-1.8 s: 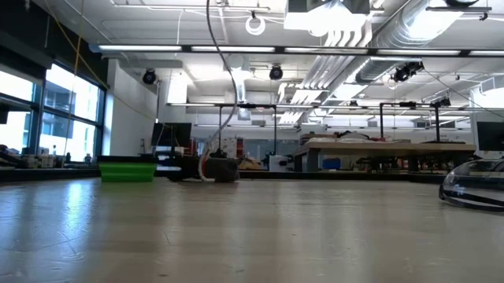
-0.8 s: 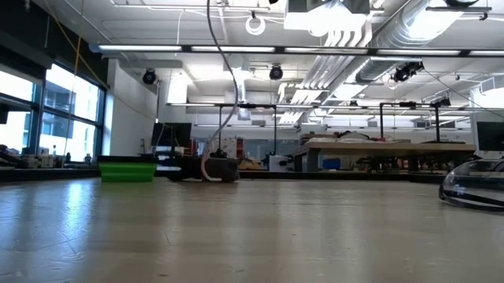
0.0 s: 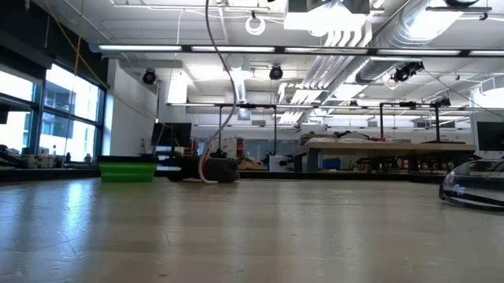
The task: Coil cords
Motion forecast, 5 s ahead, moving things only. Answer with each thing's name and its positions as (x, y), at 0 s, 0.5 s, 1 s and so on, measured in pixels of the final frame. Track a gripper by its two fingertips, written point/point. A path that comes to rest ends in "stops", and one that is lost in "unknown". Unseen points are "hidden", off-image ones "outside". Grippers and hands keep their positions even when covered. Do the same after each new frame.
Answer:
white cord: (234, 88) (234, 88) (234, 88) (234, 88) (236, 88) (235, 88) (218, 88) (185, 88) (148, 87) (122, 87) (123, 98)

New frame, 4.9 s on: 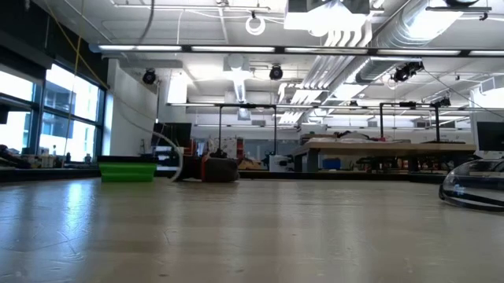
white cord: (113, 94) (167, 111) (198, 116) (204, 113) (206, 112) (207, 112) (205, 110) (193, 102) (173, 97) (153, 91) (165, 92)
robot's right gripper: outside outside outside outside outside/(213, 8) outside/(210, 4) outside outside outside outside outside

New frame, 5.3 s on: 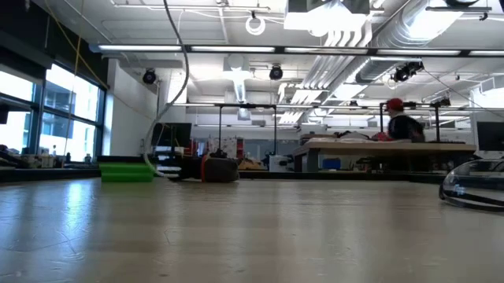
white cord: (180, 92) (191, 96) (194, 95) (194, 95) (158, 93) (172, 97) (189, 96) (207, 92) (190, 81) (191, 81) (194, 84)

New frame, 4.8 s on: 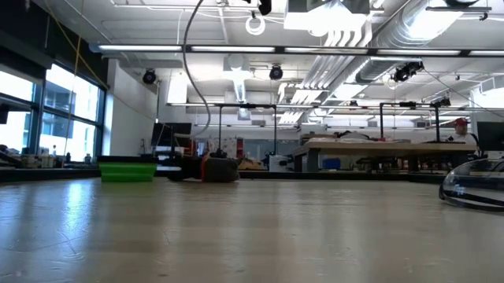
white cord: (191, 82) (198, 86) (187, 86) (178, 75) (172, 71) (166, 67) (158, 64) (150, 61) (145, 60) (155, 68) (161, 77)

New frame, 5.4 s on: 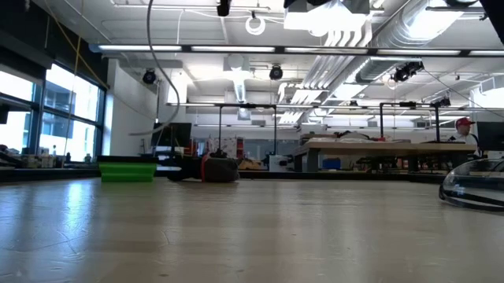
white cord: (169, 81) (174, 83) (186, 81) (181, 71) (172, 63) (170, 60) (171, 59) (171, 57) (171, 57) (183, 61) (236, 41)
robot's right gripper: outside outside outside (201, 10)/(205, 18) (182, 25)/(187, 33) outside outside outside outside outside outside

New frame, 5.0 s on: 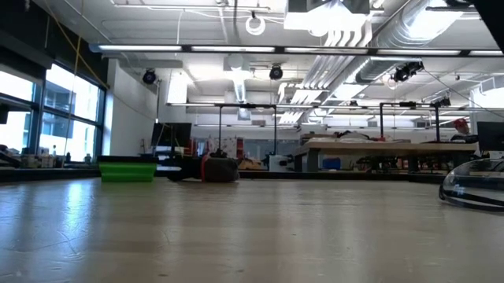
white cord: (236, 41) (188, 51) (180, 53) (179, 53) (172, 55) (173, 55) (169, 47) (180, 53) (177, 53) stops
robot's right gripper: outside outside outside outside outside outside outside/(201, 5) outside/(201, 8) outside/(200, 2) outside outside

